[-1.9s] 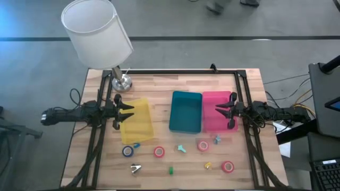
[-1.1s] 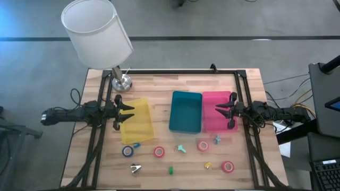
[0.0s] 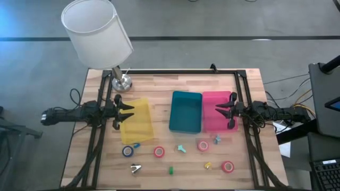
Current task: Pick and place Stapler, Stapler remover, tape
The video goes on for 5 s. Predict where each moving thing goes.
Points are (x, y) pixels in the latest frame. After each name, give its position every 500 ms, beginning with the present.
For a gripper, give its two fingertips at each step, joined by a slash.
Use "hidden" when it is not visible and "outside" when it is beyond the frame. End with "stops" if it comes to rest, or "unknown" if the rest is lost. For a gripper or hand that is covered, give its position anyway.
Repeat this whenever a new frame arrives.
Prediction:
robot's left gripper: (135, 109)/(135, 114) (136, 111)/(135, 116) (144, 122)/(143, 127) (148, 137)/(147, 143) (144, 145)/(145, 149) (139, 154)/(140, 159) (132, 144)/(134, 149) (135, 141)/(136, 146) (137, 142)/(139, 149) (136, 142)/(137, 149) (135, 139)/(136, 146)
robot's right gripper: (215, 109)/(216, 106) (215, 109)/(216, 106) (215, 109)/(216, 106) (216, 108)/(216, 106) (220, 103)/(221, 101) (221, 100)/(223, 95) (221, 101)/(223, 95) (221, 101)/(223, 95) (217, 103)/(219, 97) stops

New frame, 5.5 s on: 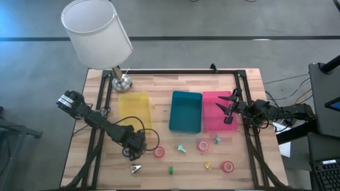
robot's left gripper: (134, 142)/(136, 149) (136, 138)/(138, 146) (136, 140)/(137, 146) (139, 143)/(139, 146) (143, 133)/(143, 136) (140, 111)/(141, 114) (140, 106)/(140, 109) (138, 104)/(139, 109) (144, 101)/(145, 107) (153, 103)/(154, 110) (158, 119)/(158, 127)
robot's right gripper: (216, 103)/(218, 97) (216, 103)/(218, 98) (216, 103)/(217, 98) (216, 103)/(217, 98) (216, 103)/(217, 98) (216, 103)/(217, 98) (216, 103)/(217, 98) (216, 103)/(217, 98) (216, 103)/(218, 97) (210, 108)/(211, 103) (199, 129)/(198, 123)

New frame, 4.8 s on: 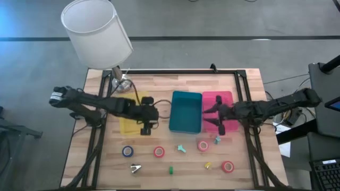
small yellow stapler: (208, 166) (208, 166) hidden hidden hidden hidden hidden (178, 124) (176, 122) stops
robot's left gripper: (157, 114)/(157, 122) (159, 120)/(158, 127) (161, 119)/(160, 127) (162, 119)/(159, 127) (161, 119)/(159, 127) (163, 119)/(162, 127) (167, 119)/(167, 127) (174, 121)/(174, 129) (176, 119)/(176, 127) stops
robot's right gripper: (202, 120)/(202, 114) (200, 147)/(198, 141) (209, 167)/(207, 161) (208, 168)/(206, 162) (208, 166)/(207, 163) (204, 159)/(203, 157) (189, 131)/(190, 129) (180, 124)/(180, 122) (179, 124)/(179, 121) stops

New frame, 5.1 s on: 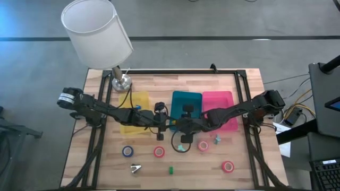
robot's left gripper: (176, 119)/(176, 124) (176, 120)/(176, 123) (176, 120)/(176, 123) (175, 120)/(175, 123) (153, 116)/(153, 119) (138, 115)/(139, 118) (140, 116)/(140, 119) (140, 114)/(141, 120) (142, 111)/(143, 117) (154, 120)/(153, 127) (157, 131)/(154, 138)
robot's right gripper: (176, 124)/(176, 121) (176, 124)/(176, 121) (177, 124)/(177, 121) (183, 123)/(183, 120) (185, 123)/(185, 120) (185, 123)/(185, 120) (185, 123)/(185, 121) (183, 123)/(184, 120) (183, 127)/(184, 122) (186, 136)/(186, 131) (185, 137)/(185, 131)

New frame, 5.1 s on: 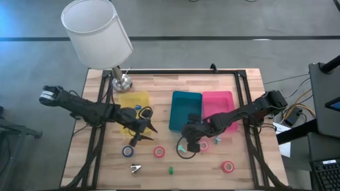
robot's left gripper: (157, 132)/(154, 139) (165, 148)/(162, 154) (171, 164)/(166, 170) (173, 168)/(168, 173) (171, 171)/(167, 173) (170, 171)/(168, 173) (166, 159)/(165, 161) (147, 122)/(148, 125) (137, 118)/(138, 121) (136, 118)/(136, 121) (135, 118)/(136, 123)

